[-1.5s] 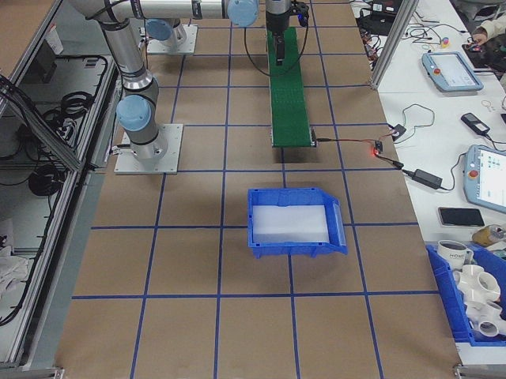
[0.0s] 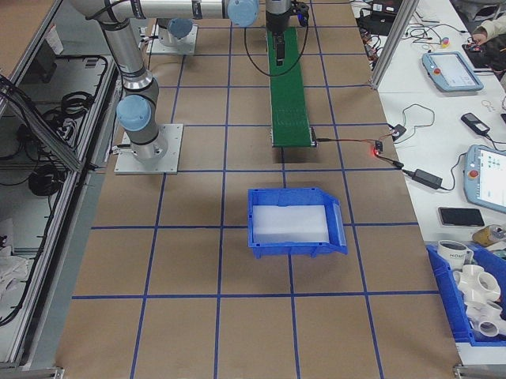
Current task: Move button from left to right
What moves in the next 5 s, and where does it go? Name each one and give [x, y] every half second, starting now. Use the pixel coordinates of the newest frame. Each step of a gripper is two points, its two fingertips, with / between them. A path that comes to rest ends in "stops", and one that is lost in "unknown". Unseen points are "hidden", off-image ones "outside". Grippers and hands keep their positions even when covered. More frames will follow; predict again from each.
robot's left gripper: outside outside outside outside/[262, 0] outside/[258, 0] outside outside outside [282, 14]/[282, 15] [280, 29]/[282, 34] [280, 28]/[284, 37]

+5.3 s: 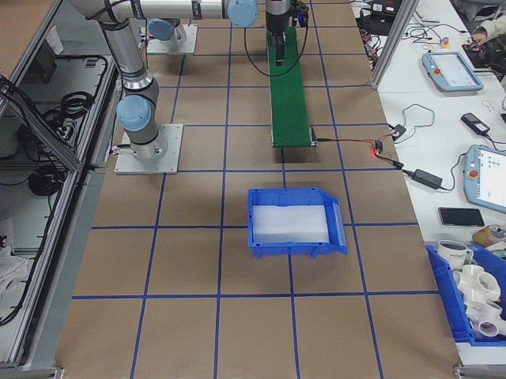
green push button with white base: hidden hidden hidden hidden hidden [284, 66] hidden hidden hidden hidden [286, 101]
robot's left gripper: [286, 22]/[295, 29] [287, 3]/[295, 11] outside/[291, 1] outside outside stops
robot's right gripper: [276, 50]/[279, 66] [276, 50]/[278, 66] [278, 51]/[280, 67] [281, 55]/[284, 73] [289, 65]/[291, 84] [293, 67]/[295, 87] [296, 73]/[296, 93] [294, 76]/[293, 96] [292, 78]/[291, 98] [292, 80]/[291, 100] [291, 86]/[290, 102]

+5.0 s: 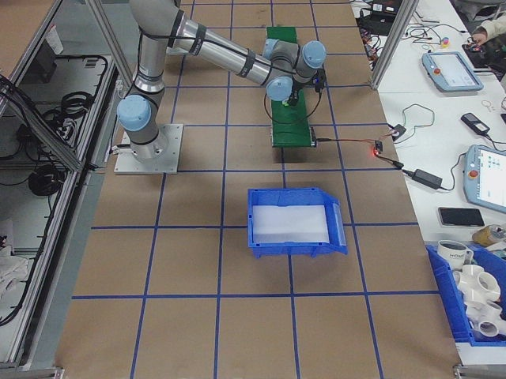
green push button with white base: [286, 100] [287, 105] [287, 109] [292, 120] [300, 138] [305, 158] [300, 184] [296, 210] [292, 222] stops
robot's right gripper: [292, 84]/[290, 102] [291, 102]/[291, 106] [289, 111]/[289, 111] [296, 110]/[296, 110] [308, 126]/[308, 126] [309, 162]/[309, 162] [307, 196]/[307, 196] [299, 217]/[300, 219] [293, 219]/[294, 226] [292, 214]/[294, 232] [293, 210]/[298, 234]

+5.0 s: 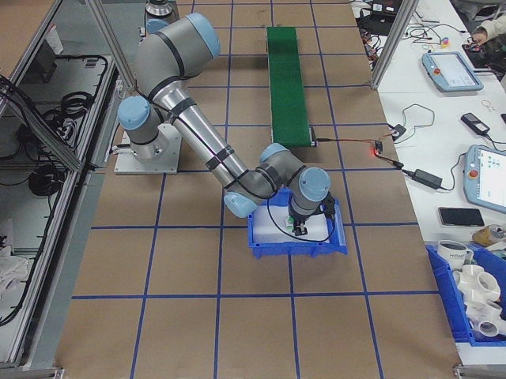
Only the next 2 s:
robot's right gripper: [293, 210]/[298, 235] [292, 195]/[299, 220] [290, 142]/[294, 165] [294, 92]/[295, 111] [285, 56]/[286, 72]

